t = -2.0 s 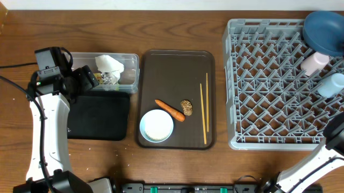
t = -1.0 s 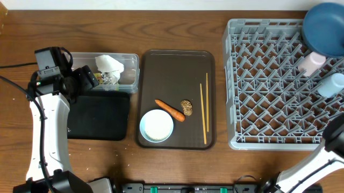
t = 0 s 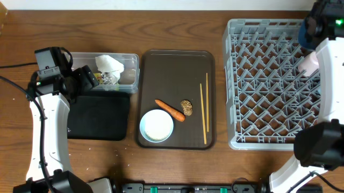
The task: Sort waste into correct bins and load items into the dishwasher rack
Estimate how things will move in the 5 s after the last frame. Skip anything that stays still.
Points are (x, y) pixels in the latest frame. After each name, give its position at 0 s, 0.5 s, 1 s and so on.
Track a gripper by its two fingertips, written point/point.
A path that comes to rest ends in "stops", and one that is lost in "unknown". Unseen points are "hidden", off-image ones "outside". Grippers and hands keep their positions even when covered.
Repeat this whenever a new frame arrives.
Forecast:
large dark blue bowl: (324, 28) (317, 36) (302, 38) (295, 34) (299, 32) (293, 35) (274, 39) (261, 44) (257, 48) stops
robot's right gripper: outside outside (321, 14)/(321, 14) (315, 7)/(315, 7) (320, 1)/(320, 1) (313, 12)/(313, 12) (272, 28)/(285, 18) (256, 39)/(274, 31) (220, 41)/(238, 34) (182, 75)/(192, 70) (185, 88)/(195, 85)

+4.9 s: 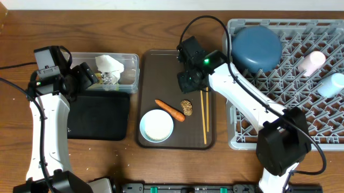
robot's left gripper: (71, 86)/(92, 74) (71, 87)/(92, 75) (71, 88)/(92, 75) (99, 78)/(122, 72) (143, 83)/(167, 85) (173, 90)/(194, 95) (188, 90)/(208, 93) (194, 94)/(212, 96) (195, 99)/(211, 100) (196, 101)/(205, 101) (195, 101)/(205, 101)
robot's right gripper: (182, 87)/(192, 84) (191, 89)/(201, 87) (195, 105)/(205, 103) (201, 78)/(212, 77) (260, 60)/(286, 68) (271, 67)/(297, 76) (270, 68)/(296, 77) stops

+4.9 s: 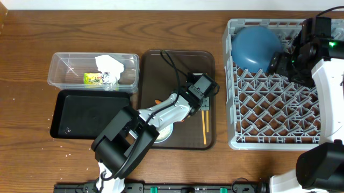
wooden chopstick: (203, 114) (203, 114) (203, 114) (202, 114) (201, 114) (200, 108) (205, 94) (226, 85) (234, 91) (239, 97) (241, 104)
robot's left gripper: (195, 101)/(204, 101) (195, 101)/(204, 101) (196, 103)/(204, 103) (197, 107)/(204, 107) (199, 108)/(200, 108) (199, 106)/(200, 106) (209, 80)/(210, 80) (230, 77)/(231, 77) (236, 84)/(236, 84) (244, 89)/(245, 89) (240, 91)/(247, 91)

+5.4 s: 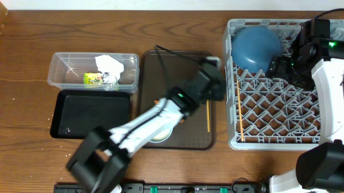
wooden chopstick: (207, 102) (207, 102) (207, 102) (206, 102) (202, 101) (199, 102) (198, 100) (221, 79) (237, 86) (238, 96) (237, 103)
robot's left gripper: (217, 81)/(225, 82) (203, 91)/(209, 91) (207, 101)/(214, 102) (204, 102)/(208, 102) (201, 101)/(205, 101) (200, 102)/(201, 103) (199, 100)/(199, 100) (226, 75)/(227, 75) (240, 87)/(241, 87) (238, 91)/(243, 91) (206, 85)/(214, 86)

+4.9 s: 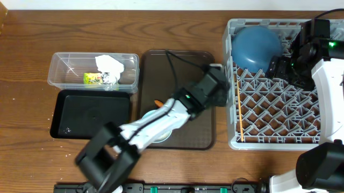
brown dried mushroom: hidden (185, 110) (185, 110) (184, 109) (183, 107) hidden (92, 101) (98, 101) hidden hidden hidden
robot's left gripper: (218, 89)/(225, 90) (168, 84)/(177, 84) (178, 103)/(189, 102) (181, 108)/(194, 109) (184, 110)/(192, 110) (145, 83)/(154, 81) (89, 97)/(96, 91) (87, 104)/(98, 96) (120, 105)/(133, 99) (129, 123)/(142, 119) (130, 123)/(142, 120)

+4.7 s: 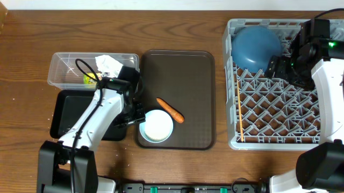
light blue rice bowl: (156, 126) (156, 126) (156, 126) (156, 126) (154, 125) (152, 123) (150, 122) hidden hidden (99, 100) (94, 98)
robot's left gripper: (129, 125)/(142, 122) (134, 122)/(146, 120) (159, 124)/(171, 128) (165, 133)/(176, 139) (164, 137)/(172, 142) (163, 132)/(168, 135) (165, 130)/(166, 130) (163, 123)/(164, 123) (141, 106)/(141, 106) (115, 93)/(116, 93) (96, 89)/(96, 88)

